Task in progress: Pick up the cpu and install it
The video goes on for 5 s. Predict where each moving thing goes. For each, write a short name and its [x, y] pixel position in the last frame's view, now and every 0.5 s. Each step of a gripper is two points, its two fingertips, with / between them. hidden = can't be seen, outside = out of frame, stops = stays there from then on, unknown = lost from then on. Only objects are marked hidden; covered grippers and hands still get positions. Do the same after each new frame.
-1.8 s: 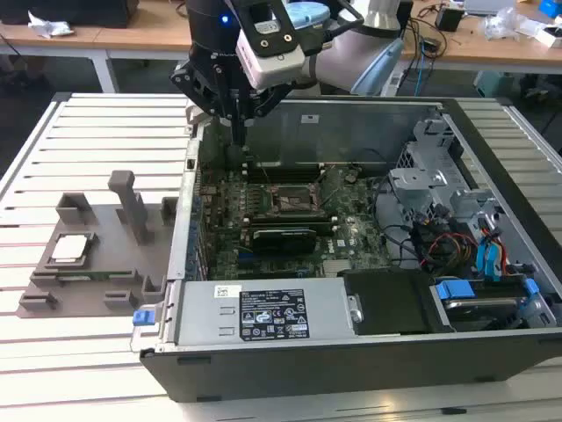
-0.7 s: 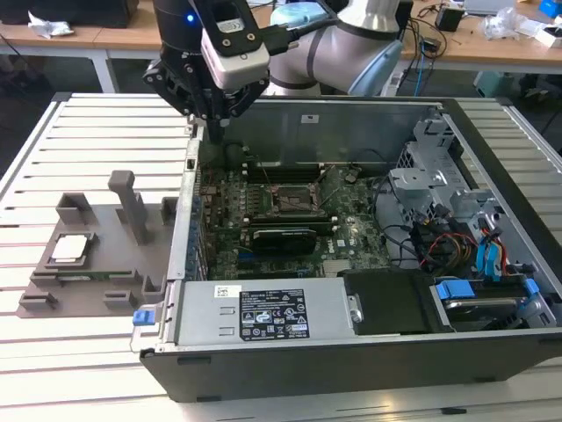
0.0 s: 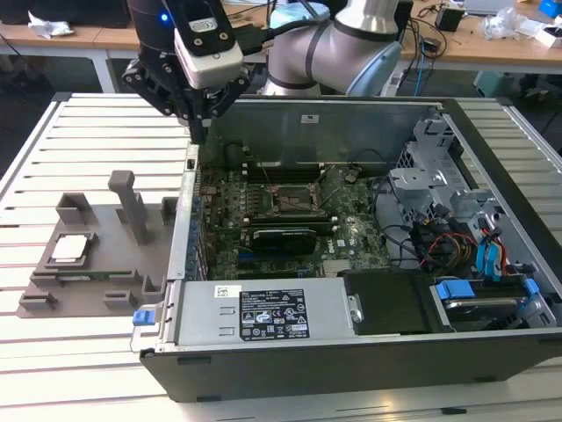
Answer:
gripper: [203, 143]/[202, 143] [186, 143]/[185, 143] [176, 143]/[176, 143] [165, 143]/[165, 143] [155, 144]/[155, 144] [146, 144]/[145, 144] [137, 144]/[136, 144] [127, 144]/[126, 144] [116, 144]/[116, 144] [106, 144]/[106, 144] [98, 144]/[98, 144]

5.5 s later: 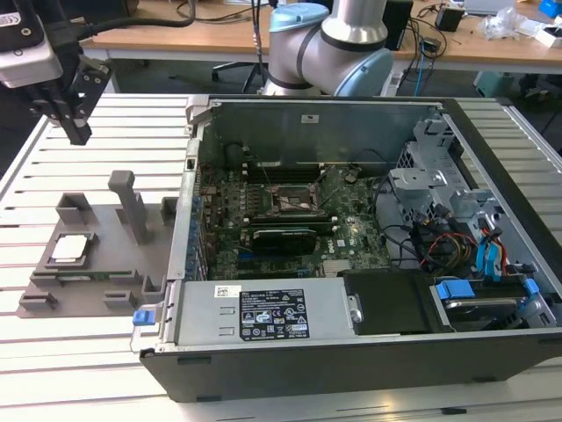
gripper: [88, 144]/[87, 144] [78, 144]/[77, 144] [67, 144]/[66, 144] [54, 145]/[53, 145] [43, 145]/[43, 145] [33, 145]/[32, 145] [24, 145]/[24, 145] [14, 145]/[13, 145] [7, 145]/[7, 145] outside outside

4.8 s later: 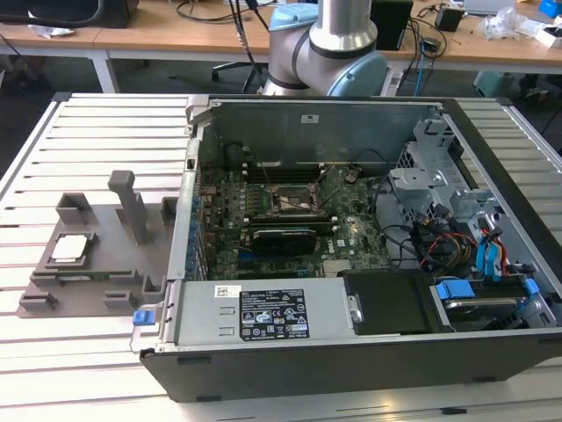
gripper: outside outside outside outside [10, 144]/outside [15, 143]/outside [20, 147]/outside [23, 151]/outside [25, 154]/outside [26, 156]/outside [27, 159]/outside

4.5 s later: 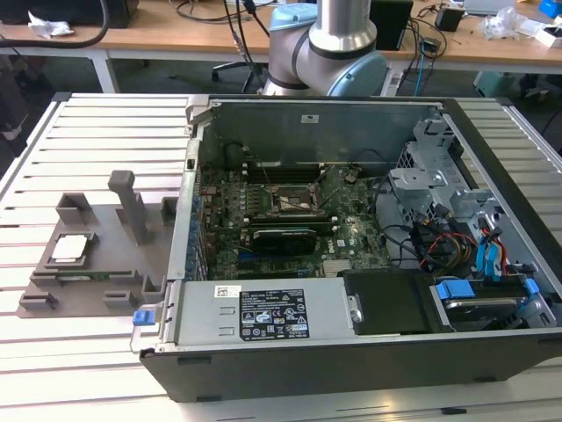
gripper: [26, 156]/outside [27, 159]/outside [29, 160]/outside [30, 162]/outside [31, 163]/outside [31, 165]/outside [33, 167]/outside [34, 169]/outside [36, 171]/outside stops

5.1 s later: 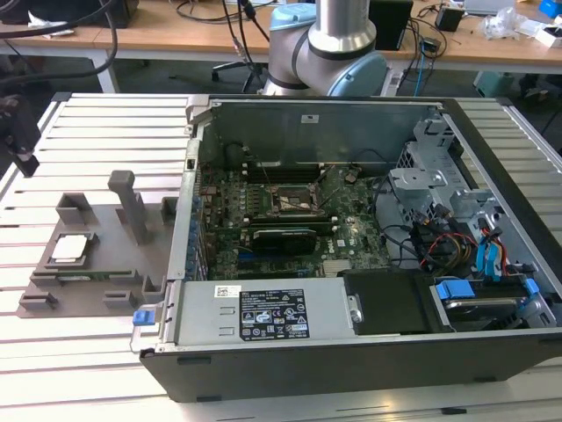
gripper: [38, 175]/outside [39, 177]/outside [41, 179]/outside [42, 181]/outside [43, 183]/outside [44, 185]/[1, 184] [45, 186]/[2, 185] [46, 187]/[3, 186] [47, 189]/[4, 188] stops

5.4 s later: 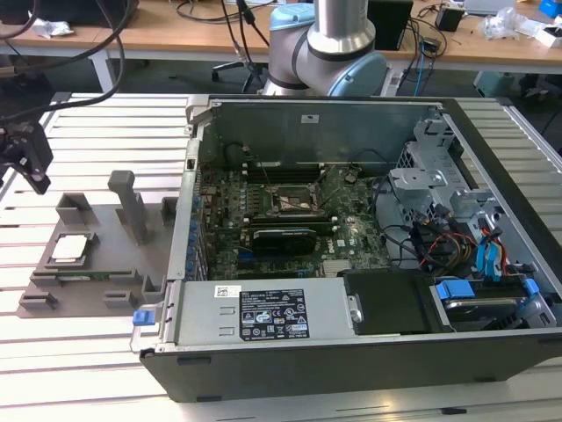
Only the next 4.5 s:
gripper: [49, 192]/[7, 191] [51, 194]/[9, 193] [52, 194]/[10, 194] [53, 195]/[11, 195] [53, 196]/[12, 195] [54, 197]/[13, 196] [56, 198]/[14, 197] [57, 199]/[16, 198] stops

